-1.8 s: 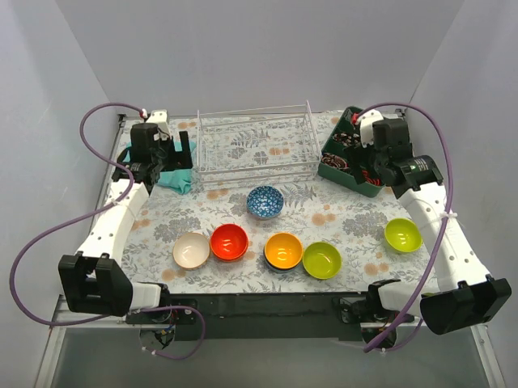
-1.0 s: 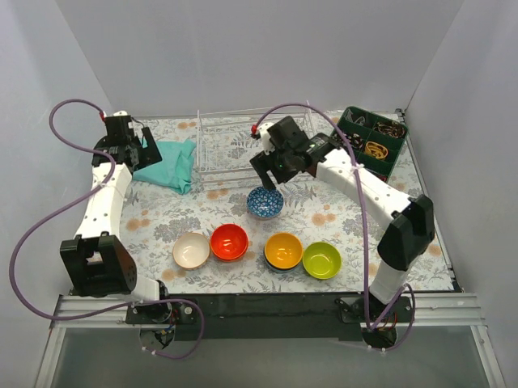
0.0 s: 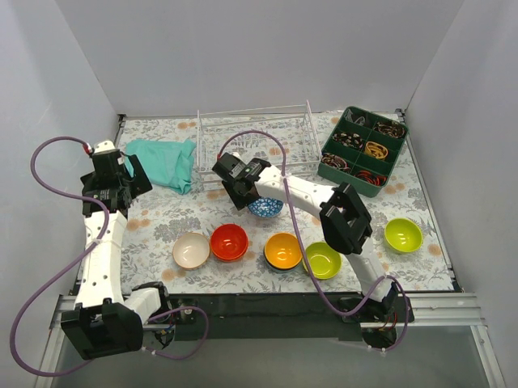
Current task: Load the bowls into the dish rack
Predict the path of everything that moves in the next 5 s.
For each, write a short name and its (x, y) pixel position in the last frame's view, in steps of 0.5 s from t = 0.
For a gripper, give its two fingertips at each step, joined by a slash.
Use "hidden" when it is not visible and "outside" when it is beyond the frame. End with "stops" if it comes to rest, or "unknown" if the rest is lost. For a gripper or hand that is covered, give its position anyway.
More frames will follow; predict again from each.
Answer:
blue and red patterned bowl: (265, 202) (265, 202) (270, 197) (279, 146) (270, 116) (259, 120) (255, 122) (254, 123) (257, 122) (265, 123) (276, 128)
robot's left gripper: (108, 198)/(140, 184) (110, 202)/(141, 188) (113, 200)/(144, 187) (139, 157)/(167, 152) (167, 143)/(184, 138) (187, 132)/(203, 134) (197, 136)/(214, 139) (197, 143)/(215, 146) (202, 147)/(219, 150) (203, 149)/(221, 152) (203, 150)/(221, 155)
robot's right gripper: (244, 205)/(256, 198) (247, 207)/(254, 203) (263, 209)/(263, 209) (267, 143)/(267, 143) (258, 128)/(258, 128) (258, 115)/(258, 115) (252, 120)/(252, 120) (250, 121)/(250, 121) (255, 121)/(255, 121) (270, 123)/(272, 124) (281, 123)/(288, 124)

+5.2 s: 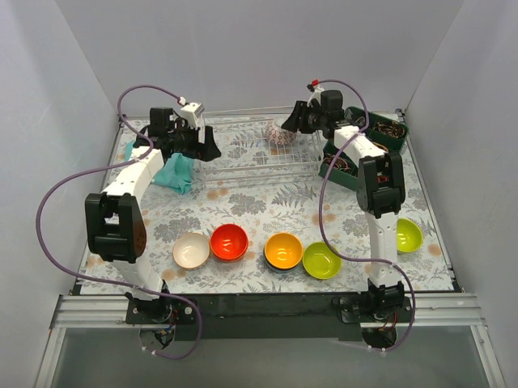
white bowl with dark stripes: (191, 251) (191, 251) (191, 251) (191, 251) (191, 251) (191, 251) (191, 251) (188, 247) (188, 212) (225, 140) (245, 124)
robot's left gripper: (202, 148)/(220, 153) (184, 127)/(207, 132) (172, 140)/(199, 145) (168, 162)/(196, 165) (130, 177)/(157, 171) (99, 170)/(124, 159) (96, 168)/(120, 157) (96, 168)/(120, 157) (87, 151)/(113, 141) (132, 127)/(155, 127) (167, 145)/(181, 146)
robot's right gripper: (283, 126)/(292, 127) (299, 122)/(309, 119) (307, 190)/(314, 180) (318, 235)/(319, 223) (245, 228)/(243, 217) (197, 259)/(191, 251) (195, 274)/(189, 267) (195, 266)/(195, 266) (181, 231)/(181, 231) (225, 149)/(225, 149) (242, 128)/(242, 128)

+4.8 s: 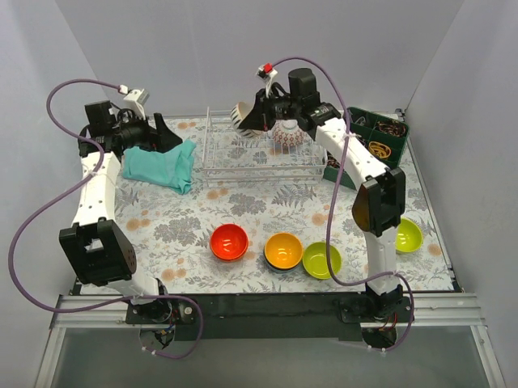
blue and red patterned bowl: (288, 133) (288, 133) (288, 133) (288, 133) (288, 133) (288, 133) (293, 133) (297, 134) (300, 135) stops
white bowl with dark stripes: (244, 120) (245, 131) (246, 138) (248, 140) (251, 136) (254, 129) (263, 123) (270, 121) (276, 122) (285, 122) (296, 125)
robot's left gripper: (164, 136)/(181, 139) (168, 145)/(182, 143) (177, 131)/(191, 129) (184, 130)/(198, 129) (188, 136)/(202, 134) (195, 137)/(208, 136) (198, 138)/(212, 137) (199, 142)/(213, 141) (200, 139)/(213, 138) stops
robot's right gripper: (238, 126)/(238, 126) (240, 136)/(240, 136) (244, 137)/(244, 137) (246, 138)/(246, 138) (250, 133)/(250, 133) (252, 126)/(252, 126) (261, 125)/(261, 125) (263, 124)/(264, 124) (274, 121)/(275, 121) (285, 123)/(288, 123) (299, 115)/(305, 115)

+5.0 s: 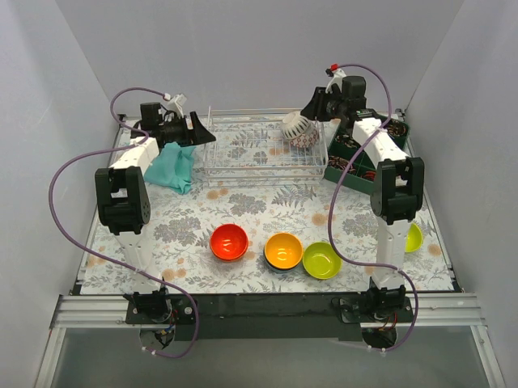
lime green bowl: (321, 260) (321, 260) (321, 260) (321, 260) (321, 260) (321, 260) (321, 260) (321, 260) (321, 260) (333, 256) (314, 213)
robot's left gripper: (204, 140)/(216, 138) (203, 143)/(216, 140) (203, 143)/(216, 140) (200, 143)/(214, 140) (201, 143)/(215, 140) (194, 113)/(210, 113) (180, 153)/(201, 153) (172, 167)/(195, 168) (168, 173)/(193, 173) (167, 175)/(191, 175) (174, 160)/(196, 160)
robot's right gripper: (302, 113)/(308, 113) (297, 112)/(298, 112) (288, 120)/(289, 120) (302, 117)/(302, 117) (301, 116)/(305, 115) (298, 119)/(306, 111) (306, 229)/(306, 217) (321, 278)/(319, 266) (323, 283)/(323, 273) (325, 275)/(325, 275) (319, 233)/(319, 233)

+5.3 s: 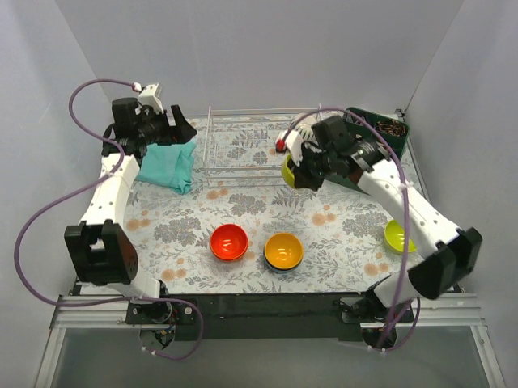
lime green bowl: (296, 171) (277, 131) (268, 132) (263, 139) (259, 146) (266, 151) (279, 154) (284, 154) stops
robot's left gripper: (175, 131)/(196, 130) (184, 133)/(202, 135) (187, 125)/(205, 127) (195, 128)/(213, 130) (196, 132)/(214, 133) (199, 135)/(216, 136) (198, 136)/(216, 140) (193, 131)/(212, 137) (190, 136)/(211, 142) (189, 139)/(210, 145) (188, 141)/(209, 147)
robot's right gripper: (295, 184)/(295, 184) (279, 123)/(279, 123) (265, 135)/(265, 135) (256, 144)/(256, 144) (258, 148)/(258, 148) (275, 147)/(279, 148) (283, 141)/(289, 139) (380, 181)/(388, 174) (385, 237)/(392, 231) (379, 241)/(386, 236) (382, 241)/(389, 236)

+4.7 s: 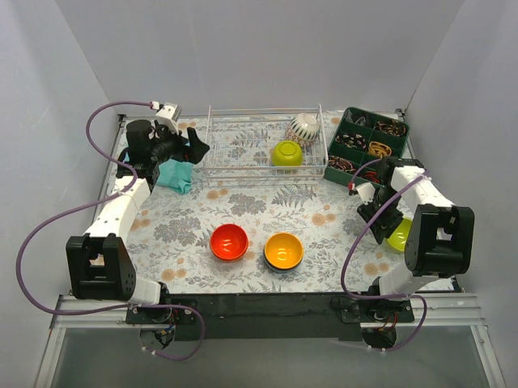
lime green bowl: (403, 235) (409, 234) (412, 234) (412, 235) (410, 235) (410, 235) (408, 233) (408, 230) (400, 187) (364, 141) (308, 124)
robot's left gripper: (188, 140)/(209, 146) (188, 140)/(209, 147) (189, 142)/(210, 149) (192, 144)/(212, 151) (192, 143)/(212, 150) (189, 144)/(210, 152) (187, 150)/(208, 158) (187, 151)/(208, 158) (191, 146)/(211, 154) (198, 123)/(216, 127) (221, 113)/(238, 121)
robot's right gripper: (379, 242)/(386, 238) (387, 241)/(394, 236) (395, 234)/(402, 230) (401, 235)/(410, 230) (400, 232)/(408, 228) (388, 230)/(398, 226) (387, 230)/(394, 227) (393, 235)/(394, 235) (400, 193)/(400, 193) (344, 139)/(344, 139) (304, 118)/(304, 118)

